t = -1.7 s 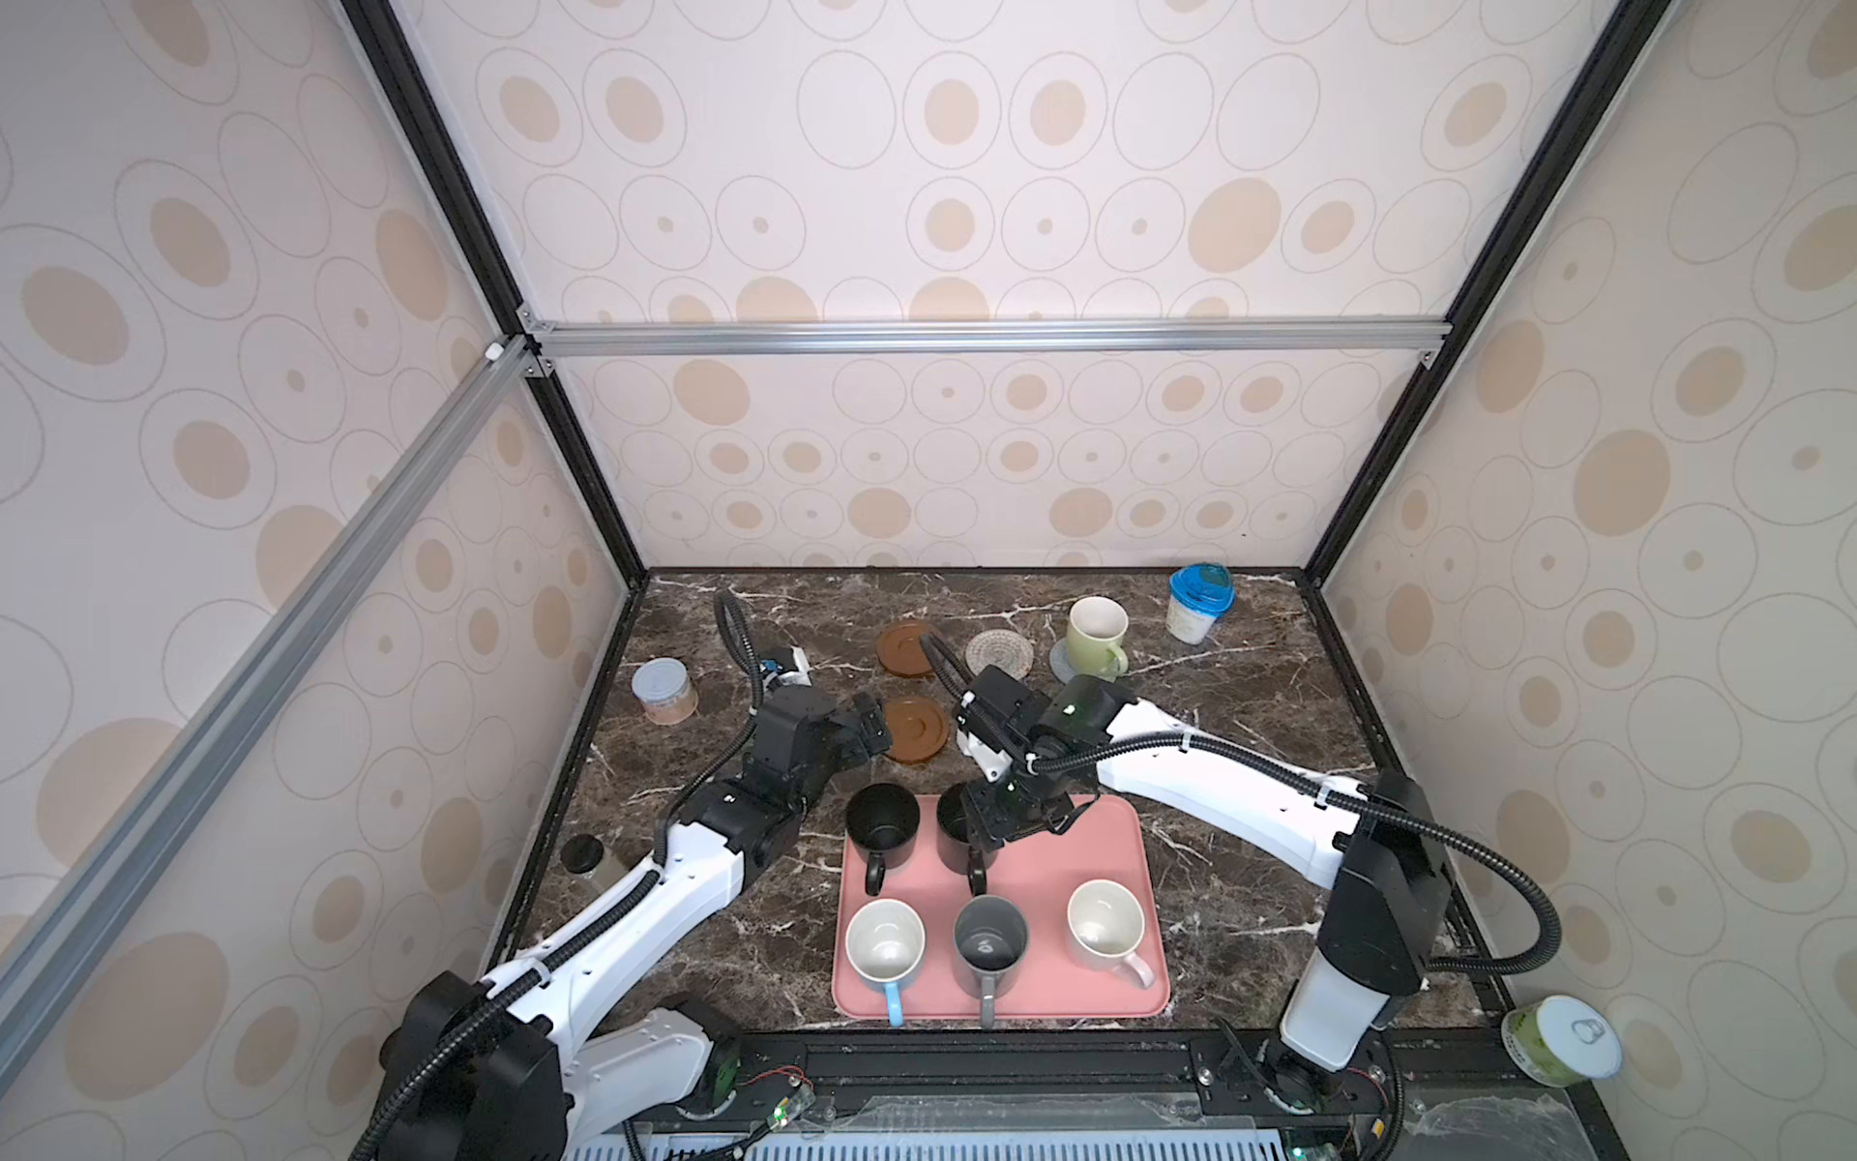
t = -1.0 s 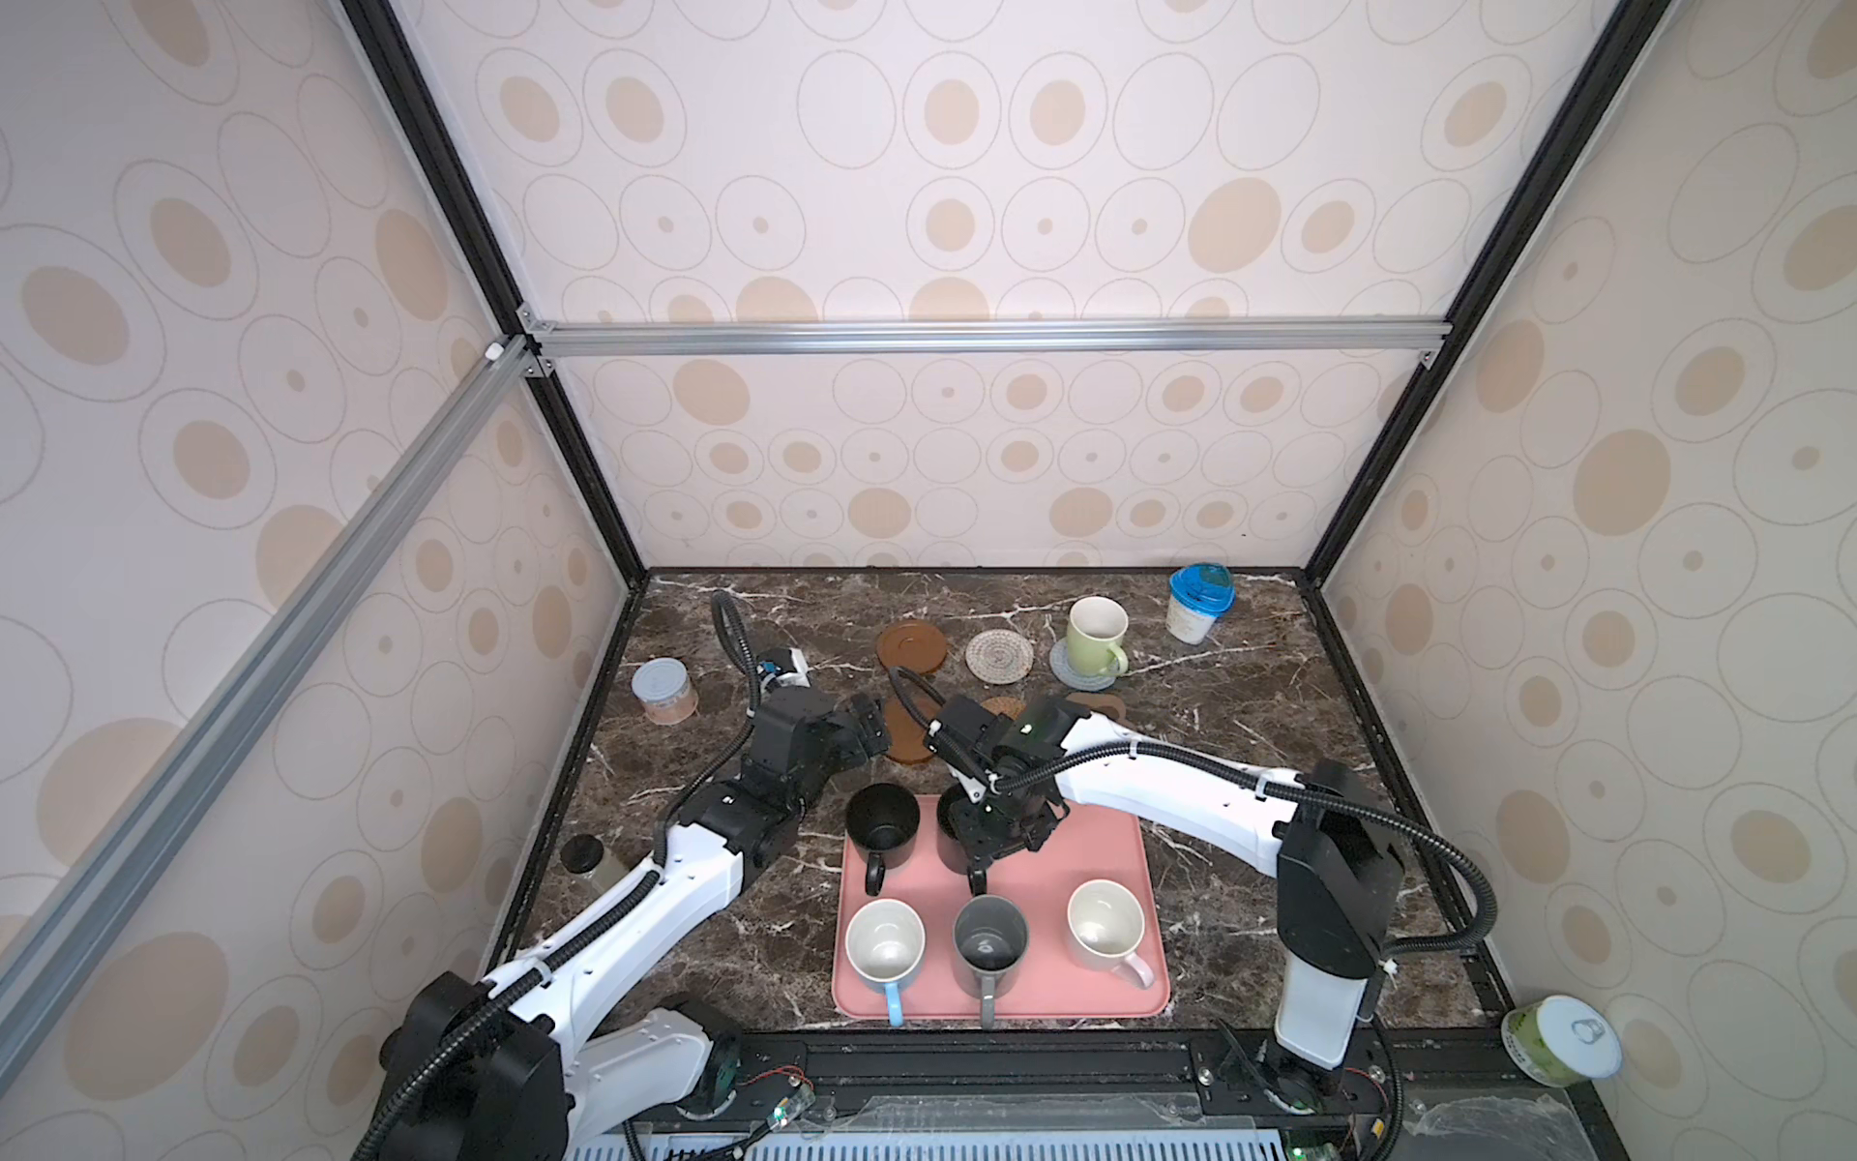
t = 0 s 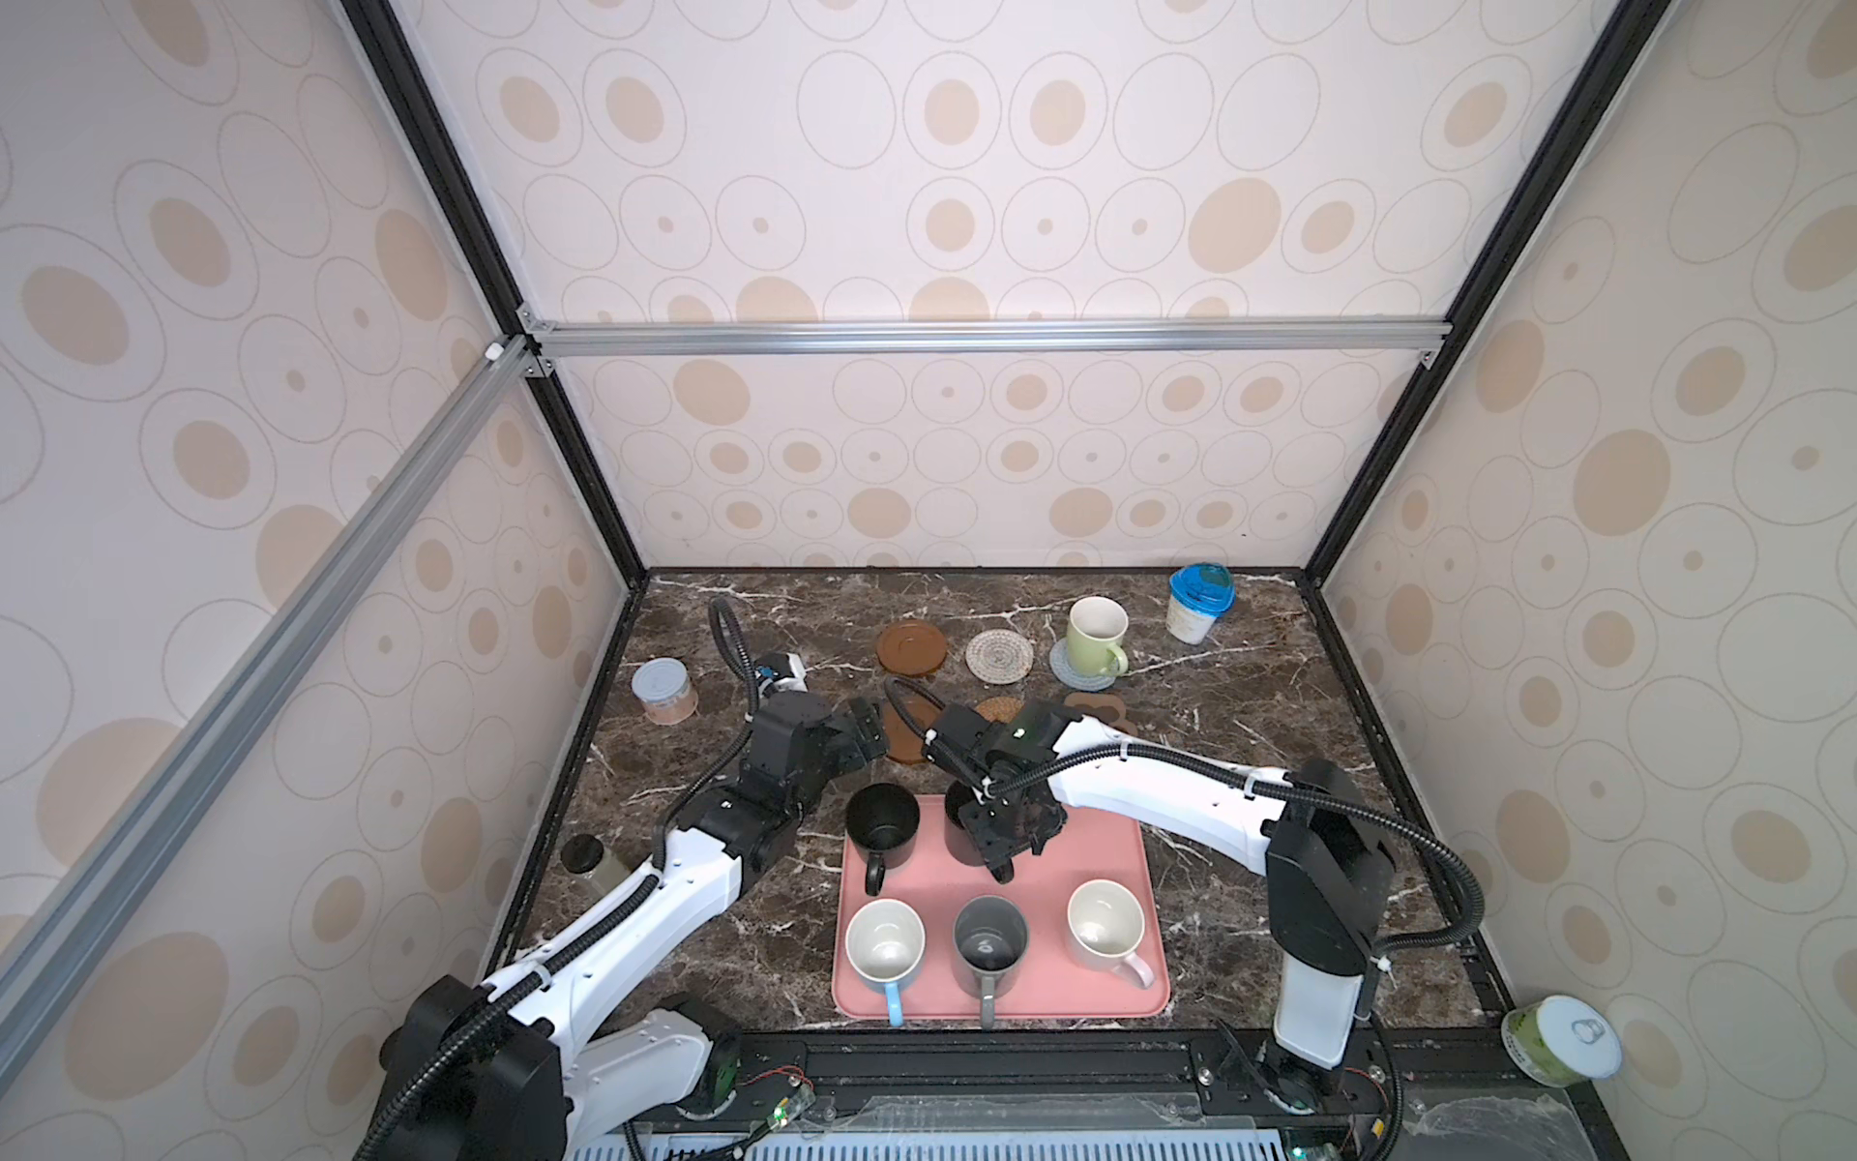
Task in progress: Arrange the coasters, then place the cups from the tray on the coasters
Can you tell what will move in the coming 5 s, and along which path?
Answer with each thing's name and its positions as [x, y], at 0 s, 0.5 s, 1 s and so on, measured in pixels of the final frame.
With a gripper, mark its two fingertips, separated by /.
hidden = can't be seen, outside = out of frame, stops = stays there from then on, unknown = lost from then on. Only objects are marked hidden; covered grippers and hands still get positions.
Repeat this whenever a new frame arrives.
black mug: [975, 824] [975, 822] [975, 815] [978, 800] [984, 776] [998, 734] [1010, 686] [1009, 655] [1004, 641] stops
robot's right gripper: [990, 851]/[1025, 833] [988, 857]/[1014, 844] [993, 851]/[1006, 844] [999, 836]/[1011, 829] [993, 817]/[1005, 810] [1011, 774]/[1024, 768] [1026, 722]/[1038, 717] [1023, 691]/[1034, 686] [1017, 673]/[1028, 669] stops

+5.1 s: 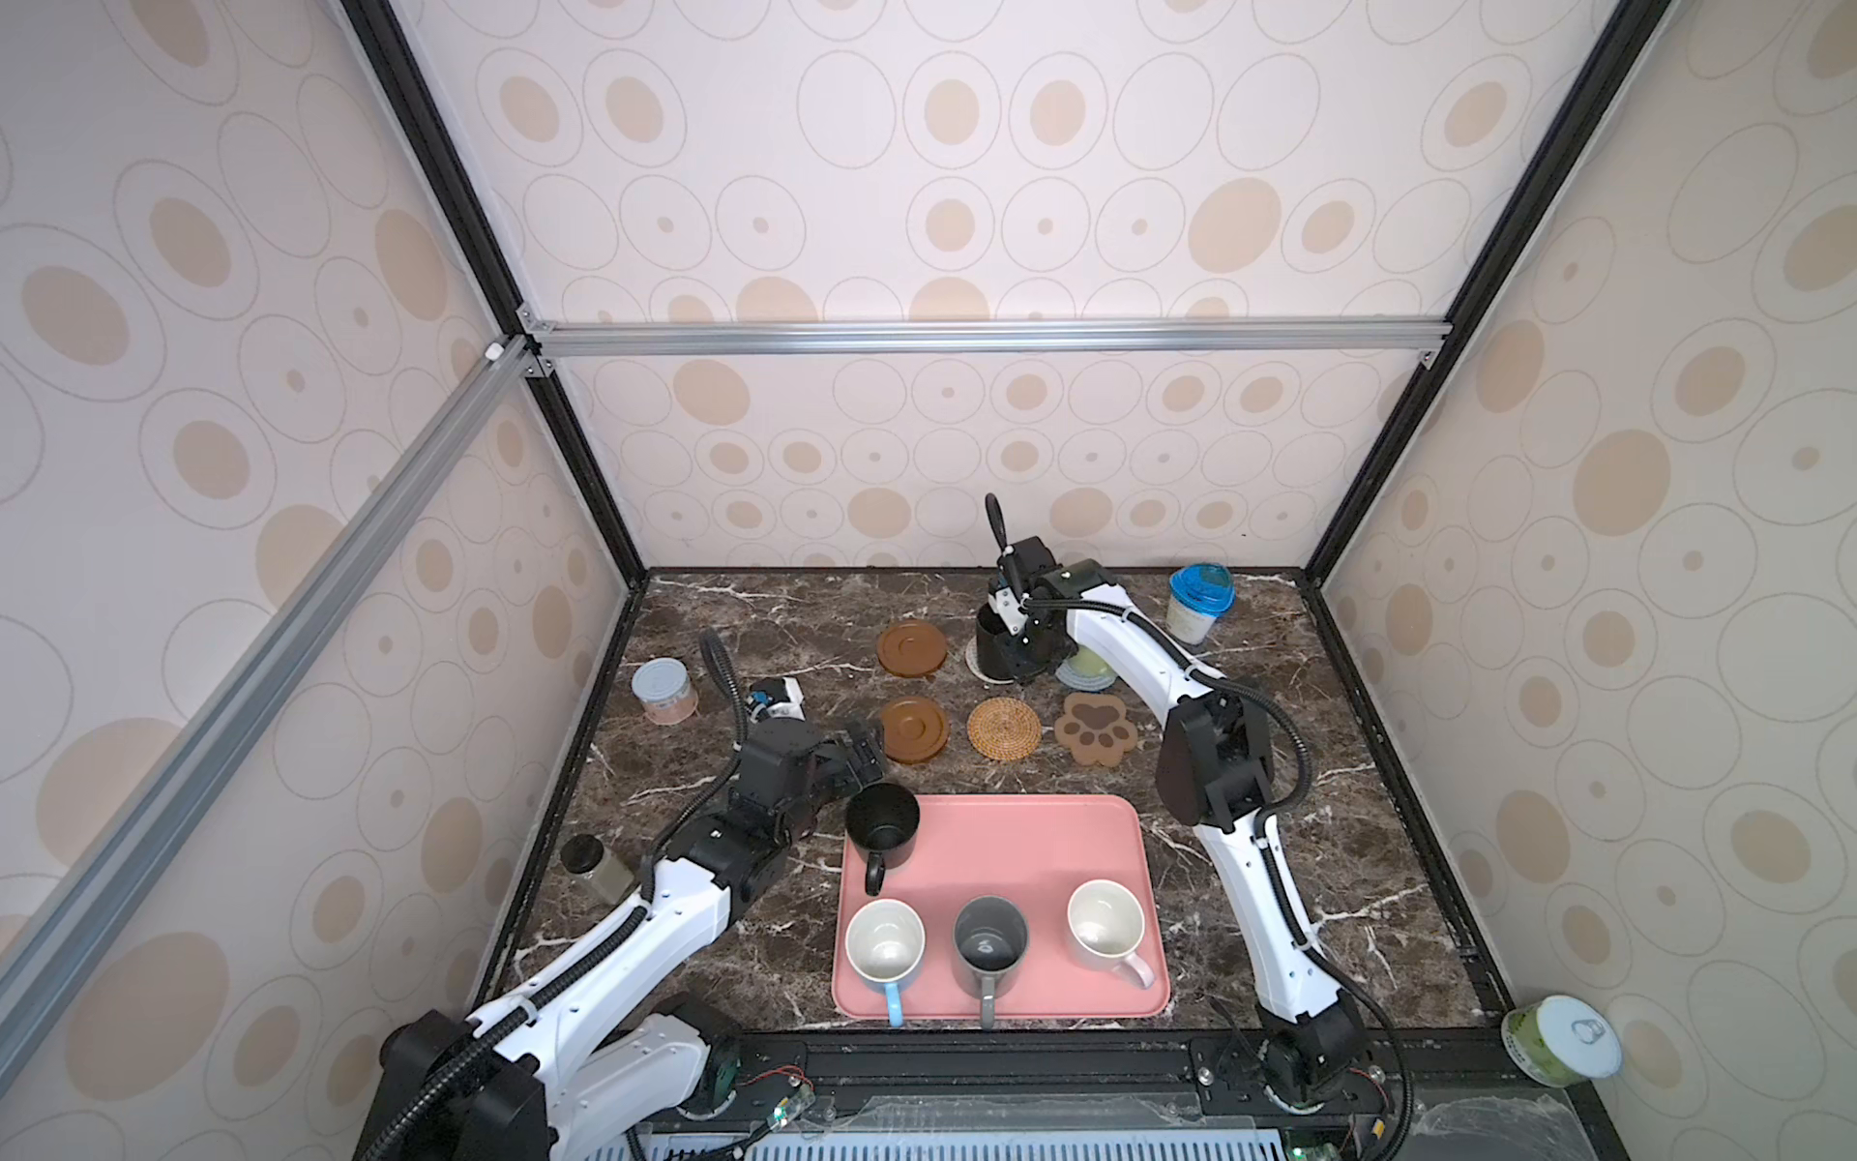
robot's right gripper: [1014, 672]/[1024, 668] [1014, 661]/[1024, 657] [1012, 667]/[1021, 663] [1006, 668]/[1027, 659] [1009, 650]/[1034, 640] [1025, 634]/[1052, 625] [1046, 691]/[1077, 684] [1027, 725]/[1059, 718] [1030, 754]/[1065, 749] [1028, 765]/[1064, 760] [1026, 777]/[1063, 771]

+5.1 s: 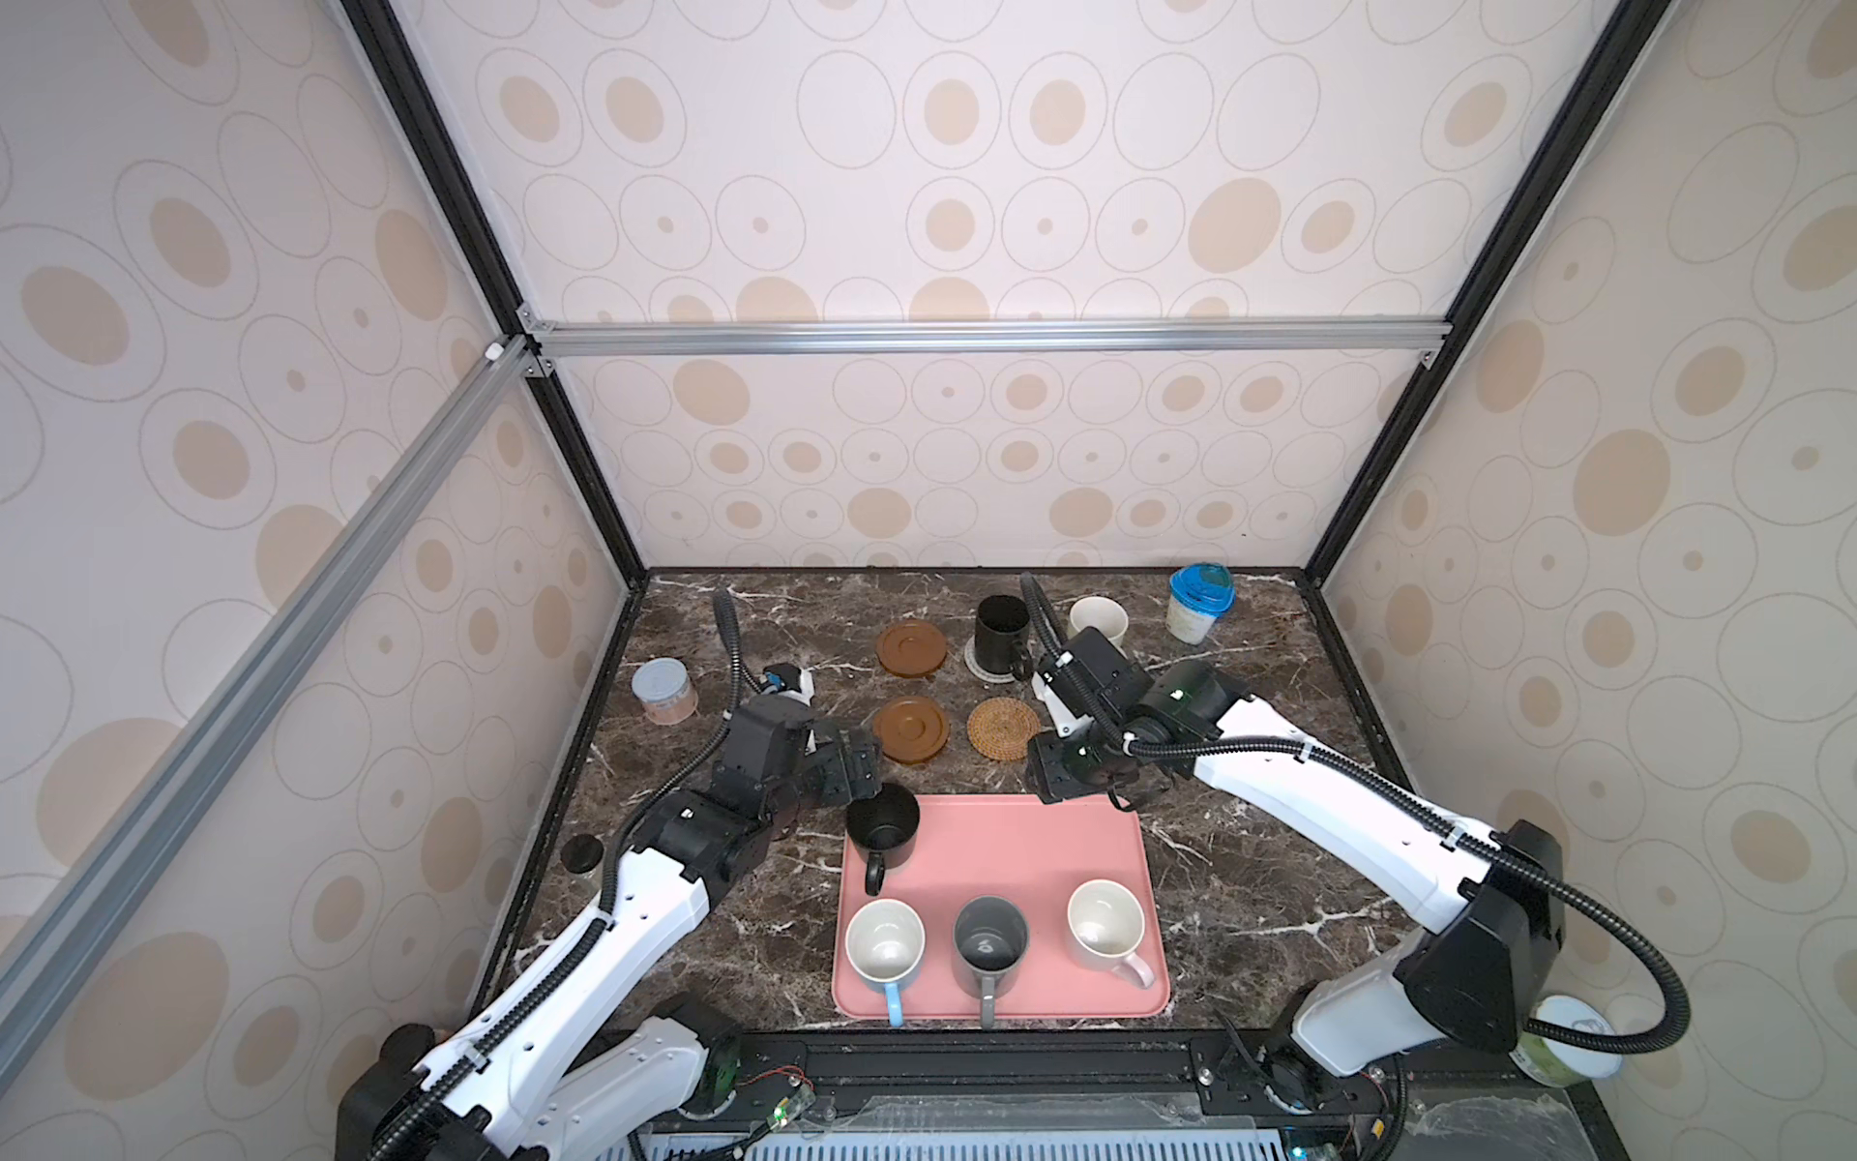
black mug: [882, 827] [885, 825] [887, 822] [892, 818] [894, 816] [894, 813] [891, 810] [893, 796] [906, 751] [918, 683] [922, 637]
robot's left gripper: [807, 756]/[880, 745] [839, 822]/[906, 824] [860, 845]/[913, 851] [870, 850]/[907, 854] [873, 856]/[902, 860] [882, 853]/[893, 854] [882, 849]/[893, 851] [879, 836]/[891, 838] [900, 795]/[911, 796] [907, 705]/[918, 704] [916, 666]/[927, 664]
robot's right gripper: [1029, 783]/[1066, 776] [1032, 784]/[1069, 777] [1042, 788]/[1079, 781] [1051, 793]/[1089, 787] [1052, 796]/[1090, 789] [1052, 797]/[1091, 791] [1053, 798]/[1091, 792] [1053, 799]/[1092, 793] [1060, 799]/[1099, 794] [1081, 808]/[1120, 801] [1099, 846]/[1137, 838]

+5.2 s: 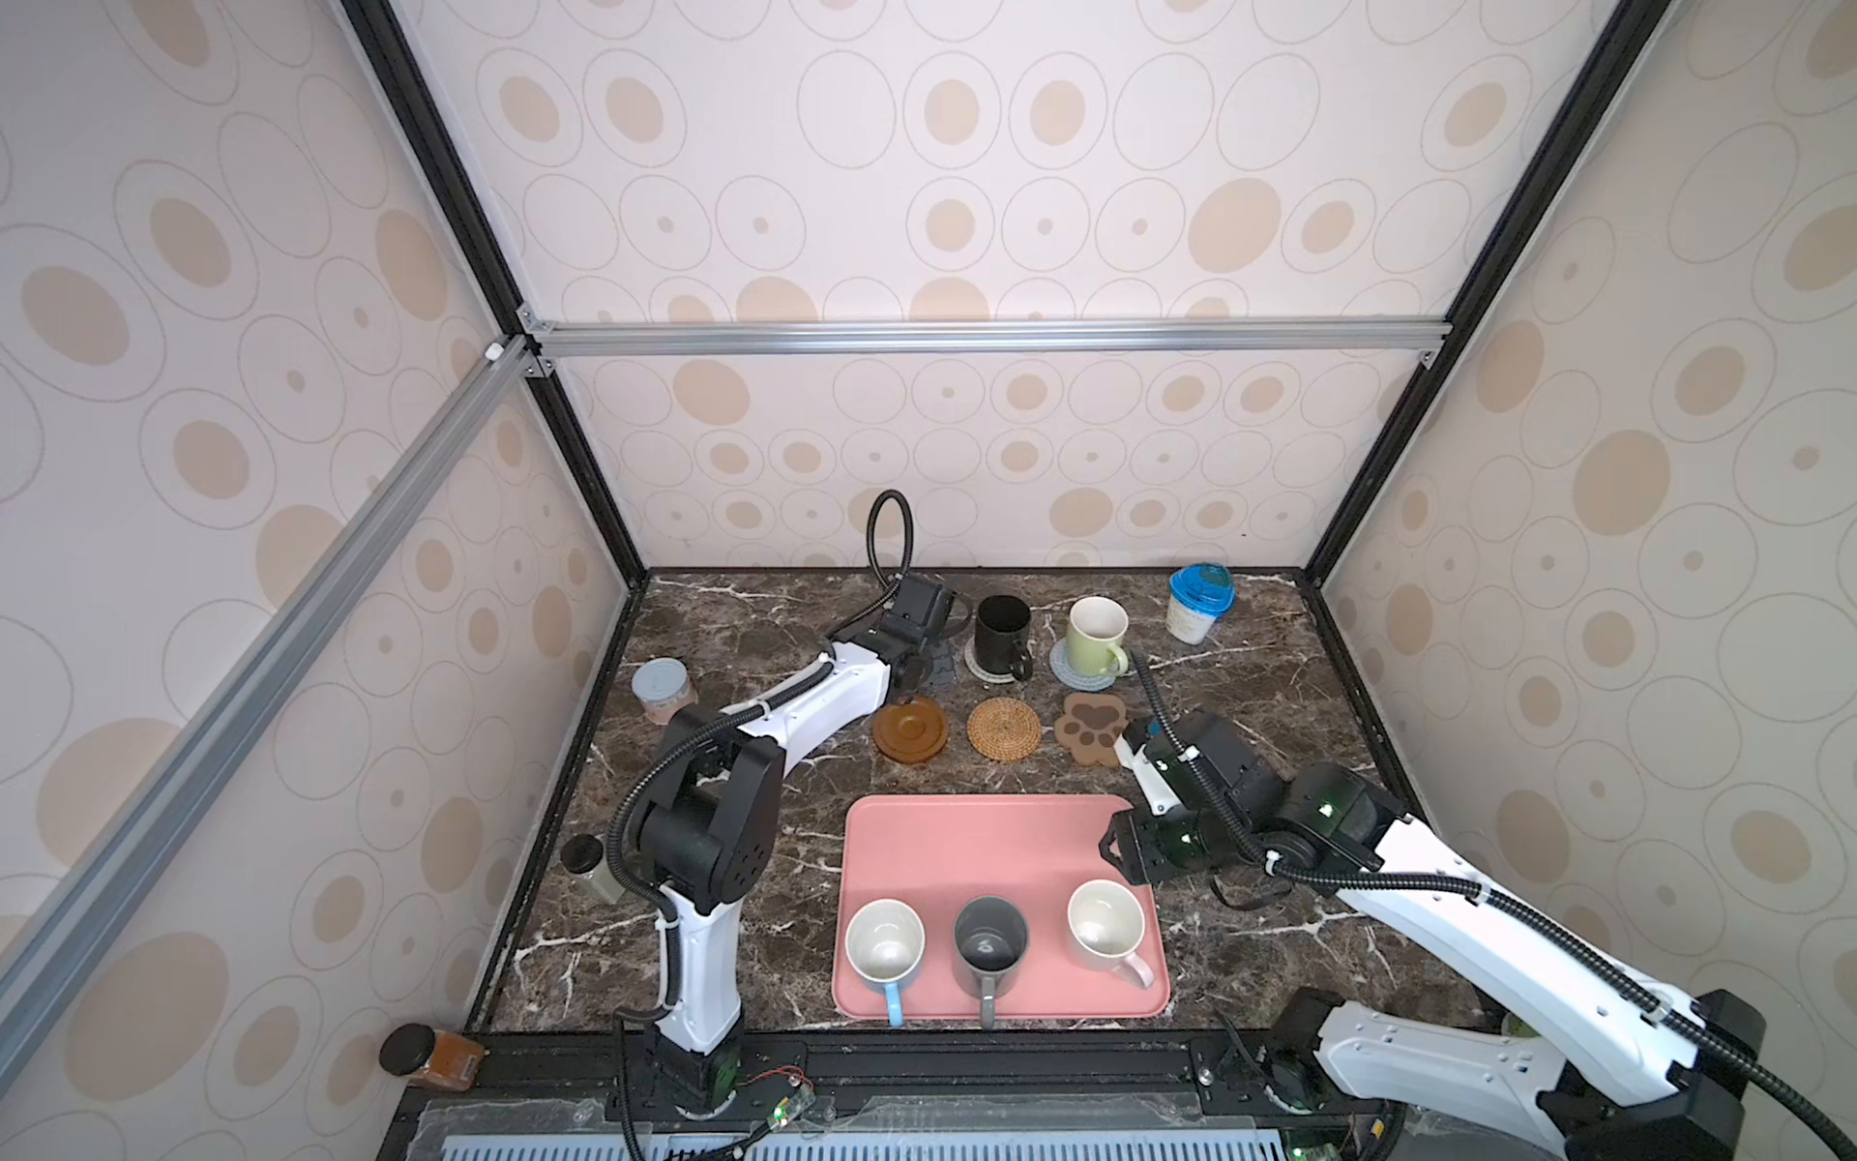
robot's left gripper: [915, 661]/[925, 659] [916, 653]/[925, 651] [919, 650]/[928, 647] [916, 649]/[925, 647] [911, 645]/[930, 639] [915, 643]/[936, 636] [920, 639]/[942, 632] [906, 653]/[936, 643] [888, 670]/[922, 662] [875, 690]/[910, 682] [866, 697]/[901, 689]
robot's right gripper: [1103, 849]/[1141, 841] [1106, 853]/[1144, 845] [1106, 852]/[1145, 845] [1106, 853]/[1145, 846] [1107, 854]/[1145, 848] [1108, 856]/[1146, 849] [1110, 856]/[1149, 850] [1124, 863]/[1165, 856] [1131, 884]/[1173, 877] [1133, 910]/[1175, 902] [1136, 943]/[1177, 934]

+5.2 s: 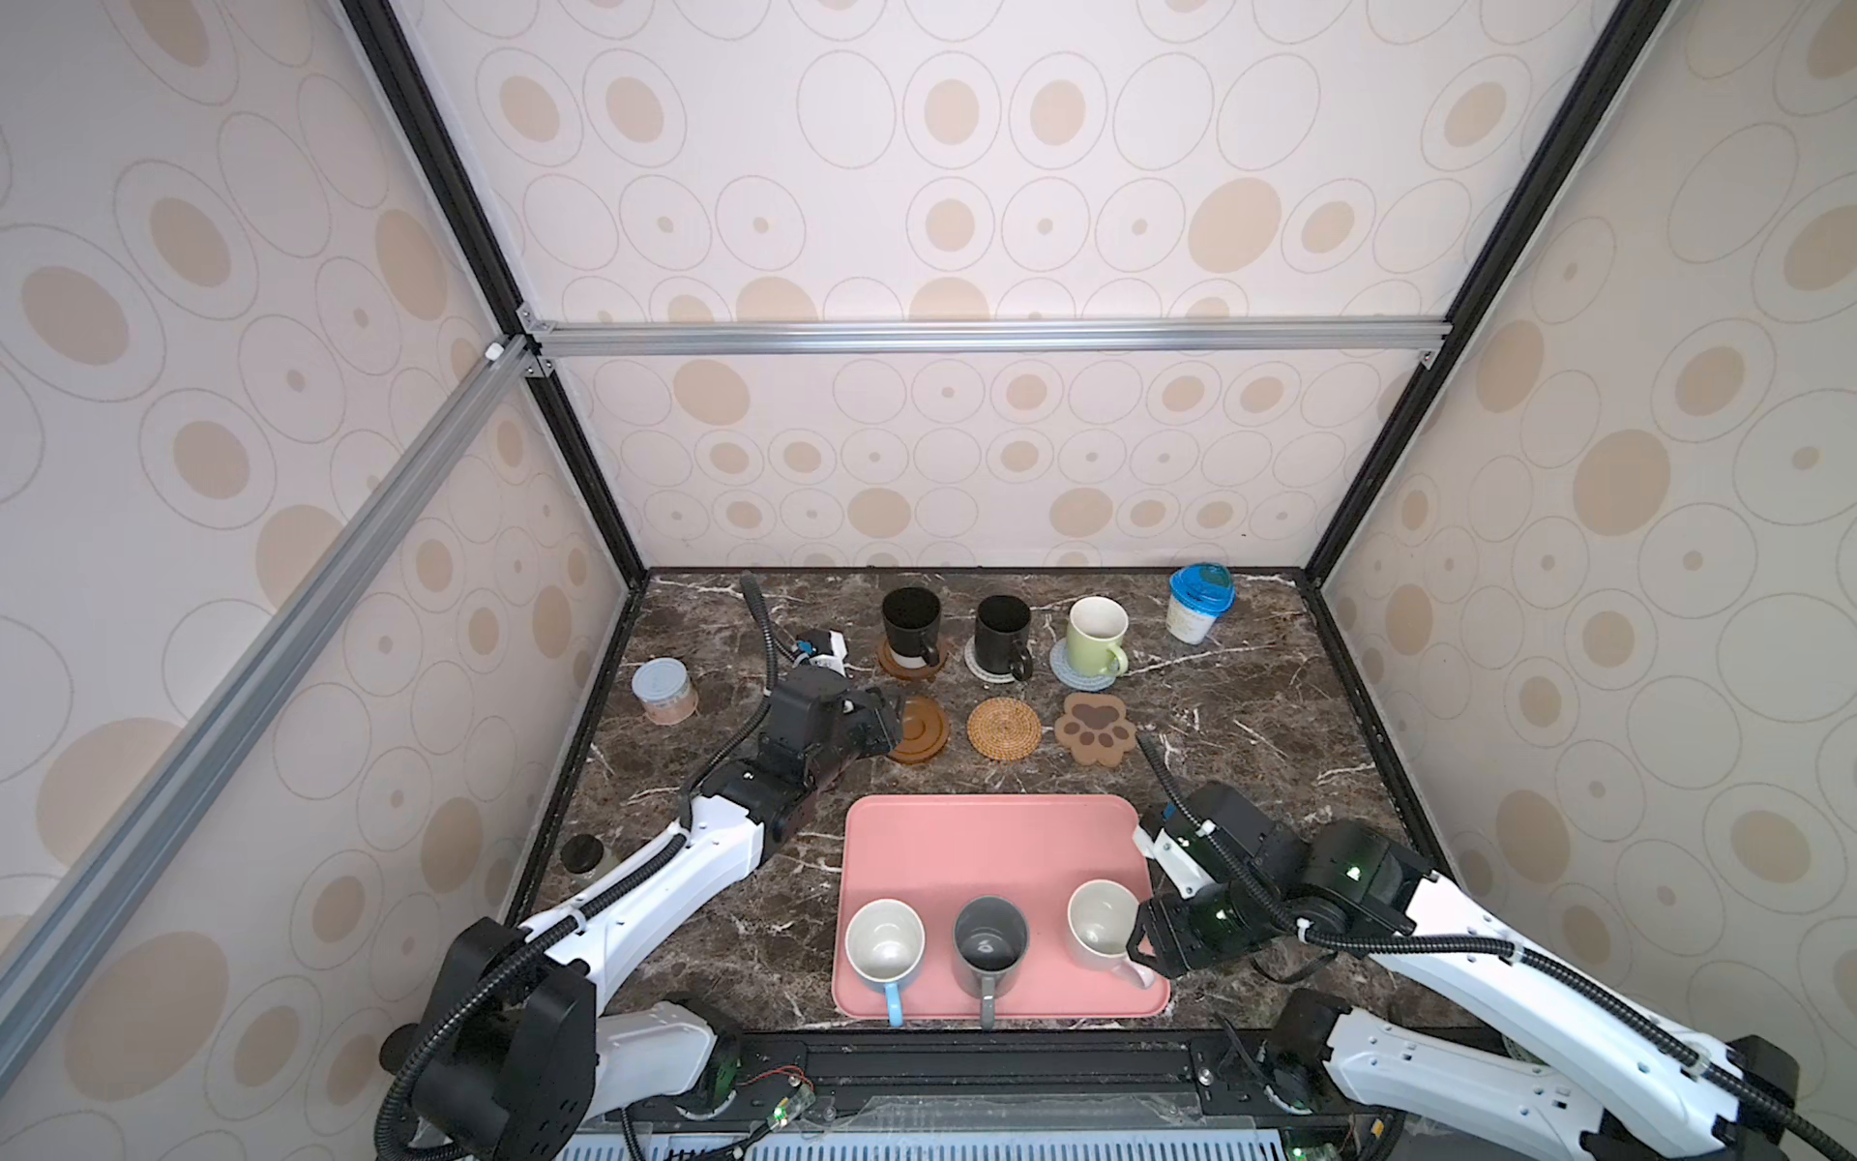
pale pink mug: [1105, 923] [1105, 923] [1104, 919] [1102, 912] [1100, 906] [1107, 894] [1110, 889] [1110, 872] [1106, 838] [1103, 804] [1106, 768]
robot's right gripper: [1131, 952]/[1173, 941] [1126, 963]/[1166, 950] [1121, 968]/[1156, 953] [1121, 961]/[1147, 949] [1123, 943]/[1143, 935] [1123, 938]/[1137, 932] [1124, 935]/[1136, 930] [1125, 915]/[1138, 910] [1121, 889]/[1134, 884] [1122, 848]/[1134, 842] [1120, 784]/[1132, 780]

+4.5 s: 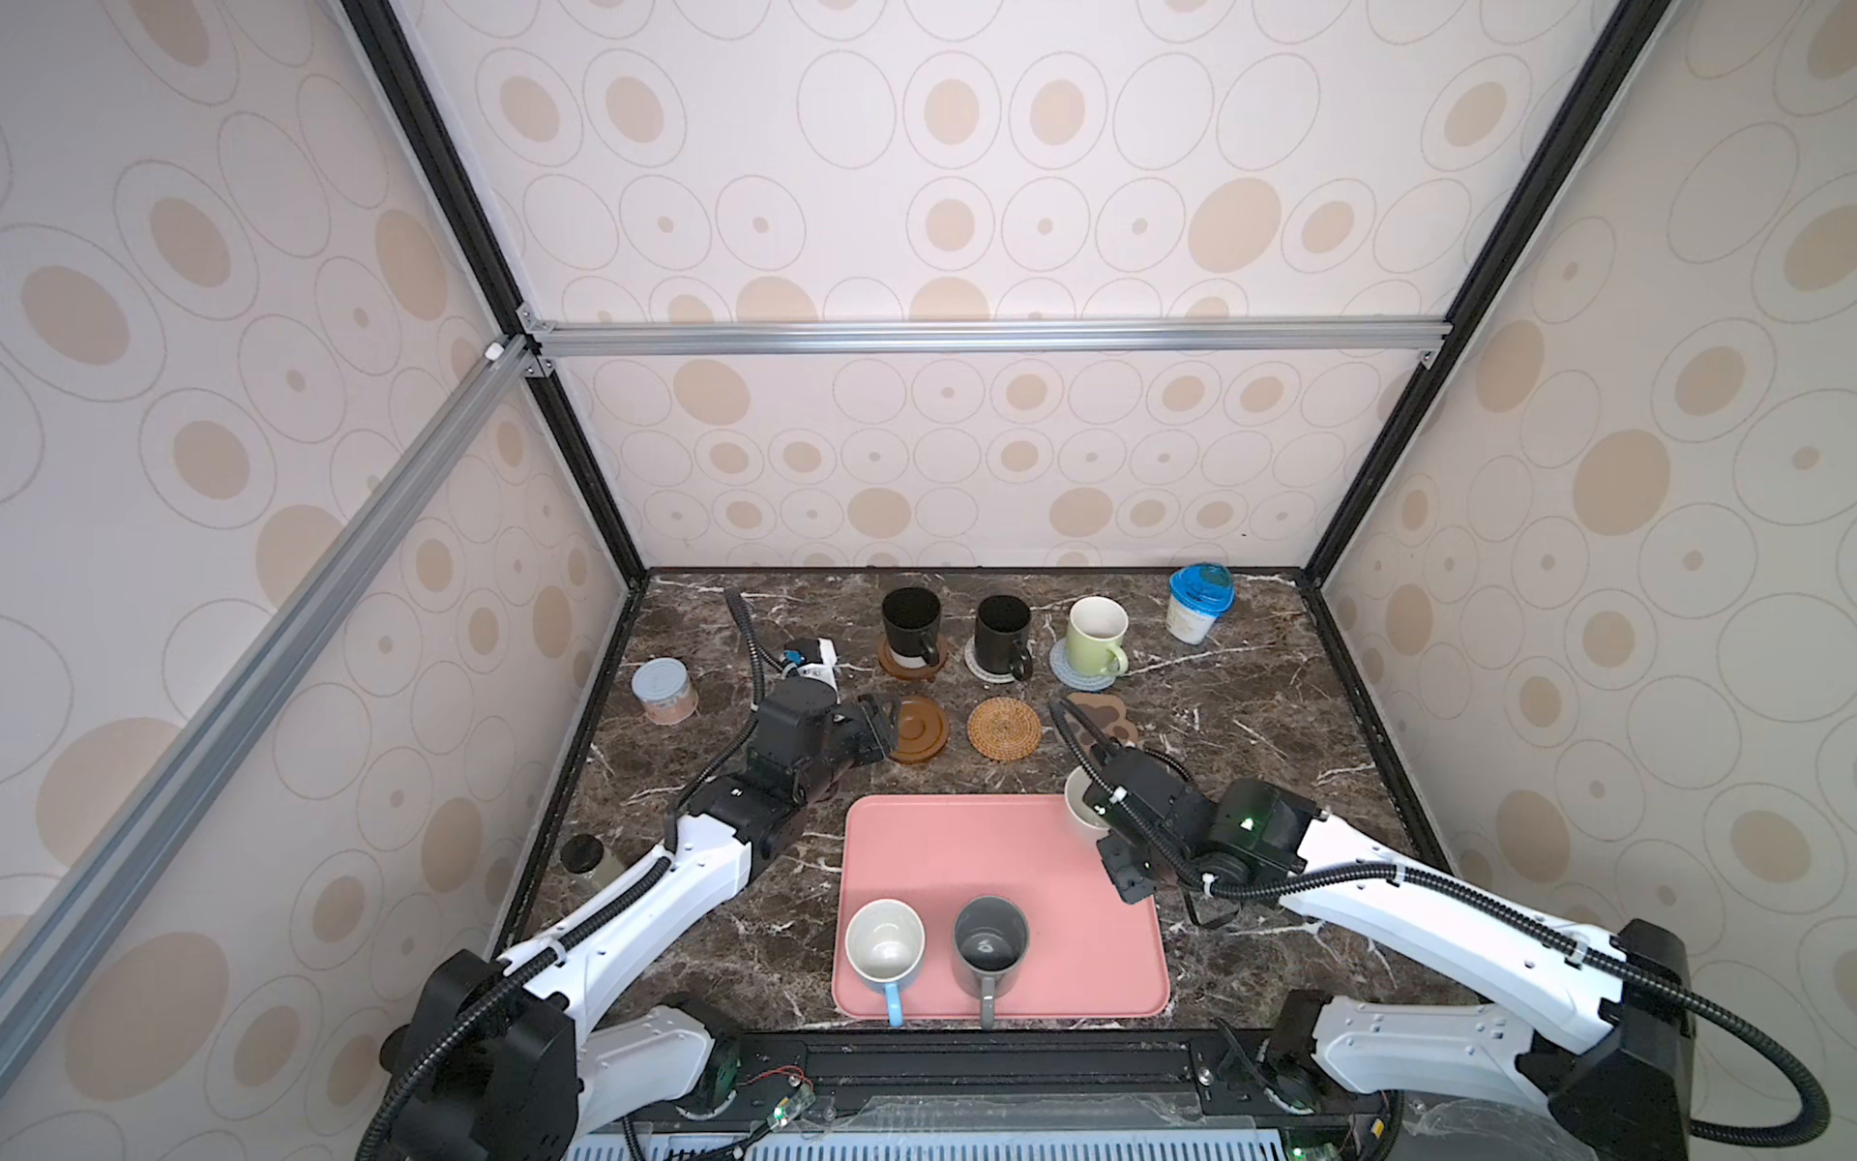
pale pink mug: [1103, 804] [1106, 768] [1109, 732] [1110, 705] [1106, 705] stops
robot's right gripper: [1122, 848]/[1134, 842] [1120, 784]/[1132, 780] [1122, 745]/[1134, 742] [1127, 733]/[1138, 729] [1123, 728]/[1133, 725] stops

